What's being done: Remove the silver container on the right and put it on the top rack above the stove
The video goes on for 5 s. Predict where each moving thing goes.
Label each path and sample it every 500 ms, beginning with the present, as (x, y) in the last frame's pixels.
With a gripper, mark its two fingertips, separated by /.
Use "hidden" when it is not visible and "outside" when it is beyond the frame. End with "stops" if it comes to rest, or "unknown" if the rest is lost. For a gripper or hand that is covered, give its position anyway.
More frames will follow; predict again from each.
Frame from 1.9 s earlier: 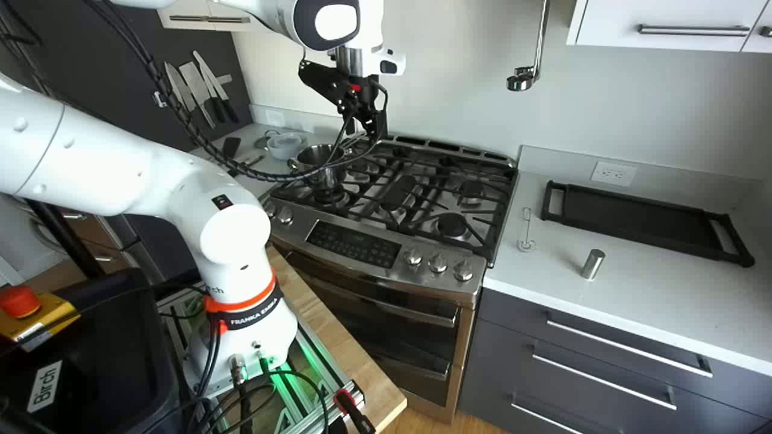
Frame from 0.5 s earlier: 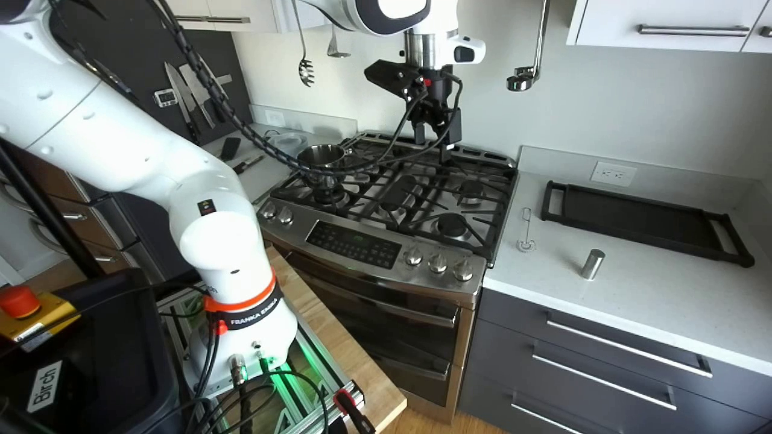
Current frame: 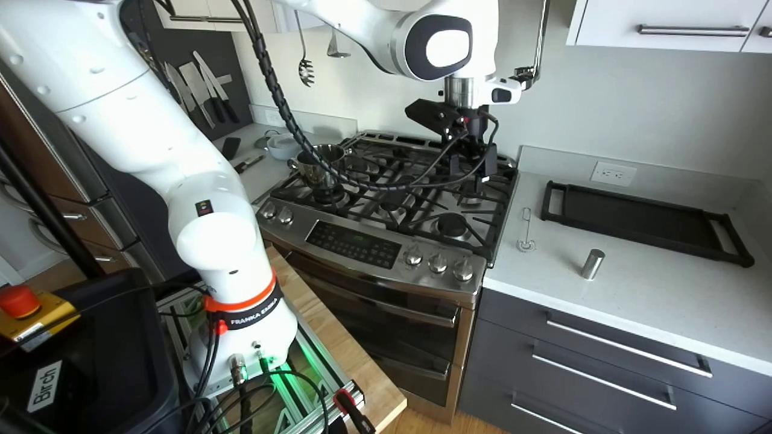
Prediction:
gripper: (480, 191)/(456, 176) (484, 199)/(460, 182) (499, 215)/(475, 196) (553, 229)/(528, 210) (587, 235)/(562, 217) (584, 235)/(560, 215) (587, 245)/(565, 227) (593, 252)/(573, 236) (595, 250)/(576, 233) (594, 258)/(576, 239) (597, 272)/(580, 253)

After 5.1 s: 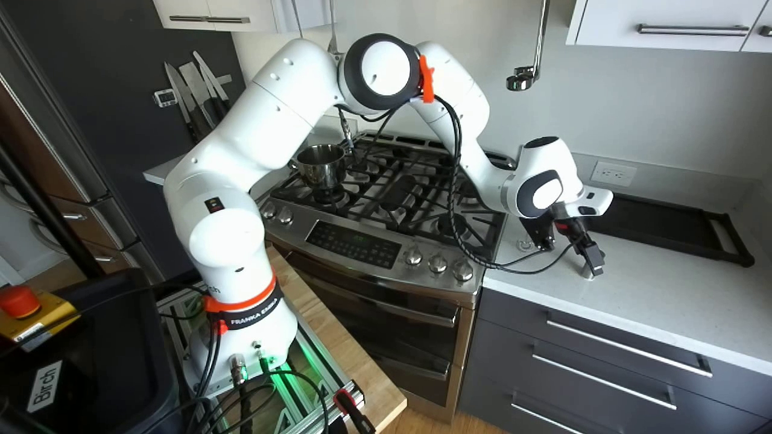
silver cylindrical container: (592, 264) (592, 264) (596, 268) (597, 268) (598, 267) (598, 265) (598, 265) (602, 261) (618, 234) (610, 199) (605, 188)
gripper: (599, 273)/(582, 254) (602, 272)/(588, 254) (602, 267)/(596, 259) (605, 266)/(599, 258) (603, 264)/(596, 255) (604, 266)/(595, 254) (607, 266)/(596, 253) (608, 261)/(601, 252) (627, 228)/(617, 221) (620, 190)/(610, 185) (614, 176)/(604, 172)

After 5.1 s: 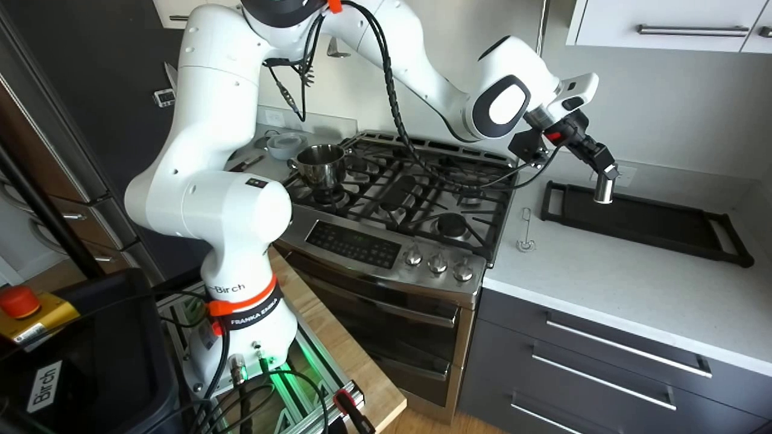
silver cylindrical container: (604, 187) (598, 158) (591, 129) (586, 98) (603, 48) (592, 2) hidden hidden hidden hidden hidden
gripper: (614, 177)/(604, 172) (631, 151)/(621, 148) (612, 104)/(600, 105) (596, 89)/(584, 90) (620, 29)/(606, 34) outside outside outside outside outside outside

